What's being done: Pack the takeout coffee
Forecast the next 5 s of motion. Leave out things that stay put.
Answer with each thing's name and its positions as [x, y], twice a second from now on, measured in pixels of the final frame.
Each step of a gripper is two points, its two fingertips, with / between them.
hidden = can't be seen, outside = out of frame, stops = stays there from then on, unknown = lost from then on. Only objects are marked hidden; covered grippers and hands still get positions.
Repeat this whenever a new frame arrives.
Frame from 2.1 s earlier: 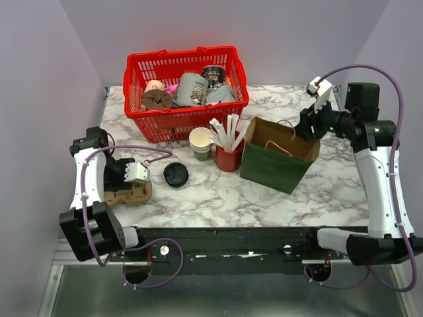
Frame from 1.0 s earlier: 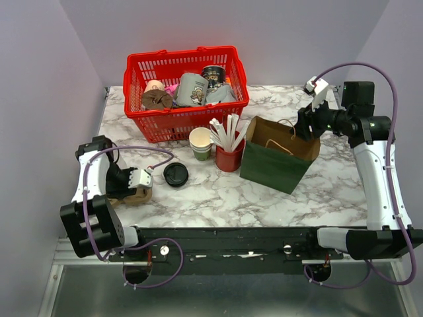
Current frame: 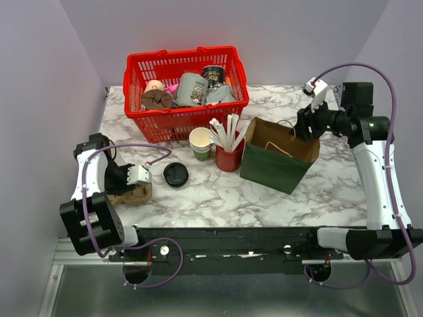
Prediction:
brown cardboard cup carrier: [128, 192] [128, 192] [128, 192] [128, 192] [128, 192] [128, 192] [132, 184] [145, 165] [158, 152] [167, 142] [174, 139]
robot's left gripper: [123, 185]/[122, 195] [122, 183]/[122, 192] [123, 185]/[122, 194] [123, 187]/[122, 197] [123, 186]/[122, 196] [124, 188]/[123, 194] [118, 183]/[118, 189] [138, 157]/[140, 164] [156, 149]/[159, 155] [163, 140]/[167, 146] [170, 138]/[173, 144]
robot's right gripper: [290, 131]/[299, 123] [290, 132]/[299, 123] [290, 132]/[299, 123] [289, 132]/[299, 123] [289, 132]/[299, 123] [289, 132]/[299, 123] [288, 132]/[298, 123] [292, 123]/[302, 112] [301, 127]/[313, 113] [299, 145]/[309, 129] [293, 131]/[298, 124]

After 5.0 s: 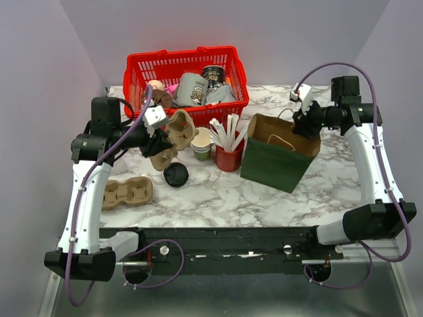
brown cardboard cup carrier: [174, 139] [188, 132] [234, 119] [270, 130] [276, 149] [272, 168] [272, 177] [273, 176] [273, 175] [271, 177] [269, 181]
green paper bag: [280, 153] [275, 152] [275, 154] [274, 163] [276, 167] [276, 175] [274, 177] [274, 178] [273, 178] [270, 177] [269, 179]
robot's left gripper: [170, 138]/[173, 144] [185, 130]/[188, 138] [229, 107]/[231, 115] [263, 131]/[264, 140] [272, 143]/[271, 152] [267, 163]/[264, 171] [271, 170]/[267, 177] [273, 170]/[270, 177] [270, 167]/[266, 174] [268, 168]/[263, 175] [267, 173]/[262, 179]
robot's right gripper: [293, 131]/[298, 124] [291, 125]/[291, 125] [295, 133]/[295, 133] [294, 139]/[294, 139] [294, 145]/[294, 145] [294, 152]/[294, 152] [292, 158]/[292, 158] [290, 159]/[290, 159] [288, 161]/[288, 161] [289, 157]/[289, 157] [286, 162]/[286, 162]

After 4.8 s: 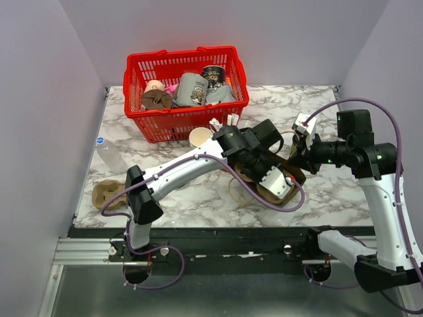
green paper bag: [269, 178] [269, 179] [268, 181] [269, 180] [269, 177] [270, 175] [271, 175] [272, 175] [272, 175] [272, 172] [273, 168]
robot's left gripper: [265, 173]/[261, 179] [268, 173]/[263, 179] [271, 173]/[267, 179] [272, 173]/[268, 178] [269, 170]/[266, 177] [266, 174]/[264, 180] [268, 172]/[265, 179] [267, 175]/[264, 182] [267, 177]/[264, 183] [272, 168]/[267, 184] [253, 95]/[260, 119]
robot's right gripper: [287, 161]/[287, 161] [284, 163]/[284, 163] [283, 164]/[283, 164] [283, 167]/[283, 167] [284, 157]/[284, 157] [283, 155]/[283, 155] [284, 160]/[284, 160] [284, 160]/[284, 160] [285, 159]/[285, 159] [286, 151]/[286, 151] [286, 148]/[286, 148]

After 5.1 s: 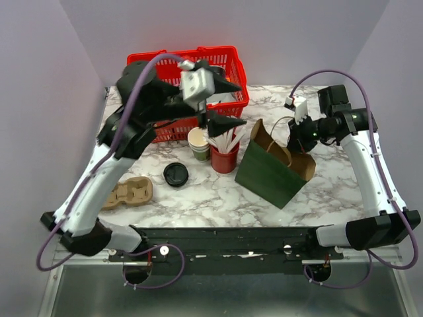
green paper bag: [274, 166] [274, 167] [274, 168] [274, 168] [273, 169] [279, 170] [282, 172] [275, 168] [273, 174] stops
robot's left gripper: [243, 90]/[249, 119] [259, 143]/[254, 164] [267, 161]/[265, 165] [272, 159]/[267, 172] [271, 156]/[266, 172] [270, 170]/[270, 170] [276, 160]/[276, 160] [267, 174]/[267, 174] [266, 174]/[266, 174] [263, 164]/[257, 190] [262, 168]/[261, 174]
robot's right gripper: [287, 149]/[287, 149] [290, 147]/[290, 147] [289, 147]/[289, 147] [289, 147]/[289, 147] [289, 148]/[289, 148] [291, 138]/[291, 138] [295, 123]/[295, 123] [291, 135]/[291, 135] [289, 139]/[289, 139] [281, 155]/[293, 138] [285, 156]/[287, 152]

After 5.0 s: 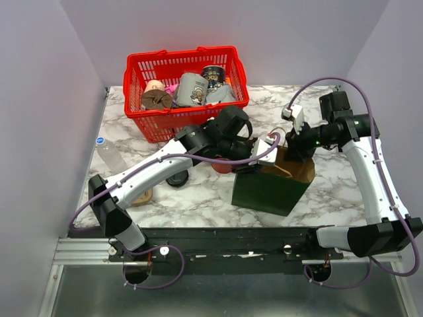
brown cardboard cup carrier: hidden hidden hidden [275, 166] hidden hidden hidden [266, 180] [265, 181] [266, 199] [268, 185]
green paper bag: [272, 178] [271, 161] [275, 156] [279, 153] [277, 163] [274, 169] [274, 169] [272, 170] [272, 182] [275, 205] [276, 193]
robot's left gripper: [263, 167]/[261, 175] [261, 158]/[261, 158] [262, 153]/[262, 153] [265, 160]/[265, 160] [266, 154]/[260, 175] [264, 150]/[258, 178] [262, 155]/[257, 182] [233, 129]/[235, 157] [209, 125]/[218, 149] stops
robot's right gripper: [284, 158]/[288, 151] [287, 131]/[287, 131] [291, 119]/[291, 119] [294, 127]/[294, 127] [288, 146]/[301, 127] [290, 153]/[304, 134] [287, 158]/[297, 140] [289, 148]/[289, 148] [292, 166]/[292, 166] [292, 184]/[292, 184] [293, 169]/[293, 169]

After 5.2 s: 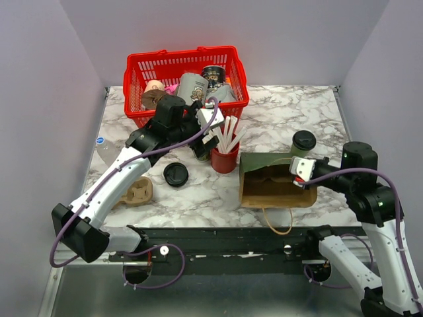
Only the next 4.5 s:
brown cardboard cup carrier: [270, 174] [270, 183] [257, 188] [237, 191] hidden hidden hidden hidden hidden hidden
green paper bag: [276, 181] [280, 187] [266, 183] [244, 181] [230, 173] stops
robot's left gripper: [206, 122]/[216, 144] [204, 126]/[214, 148] [200, 121]/[211, 144] [196, 125]/[206, 150] [196, 129]/[205, 154] [199, 124]/[209, 149] [200, 126]/[209, 151] stops
robot's right gripper: [293, 163]/[293, 163] [292, 171]/[292, 171] [282, 159]/[282, 159] [256, 156]/[256, 156] [249, 147]/[252, 132] [290, 120]/[307, 109] [294, 130]/[315, 127] [295, 134]/[317, 132] stops

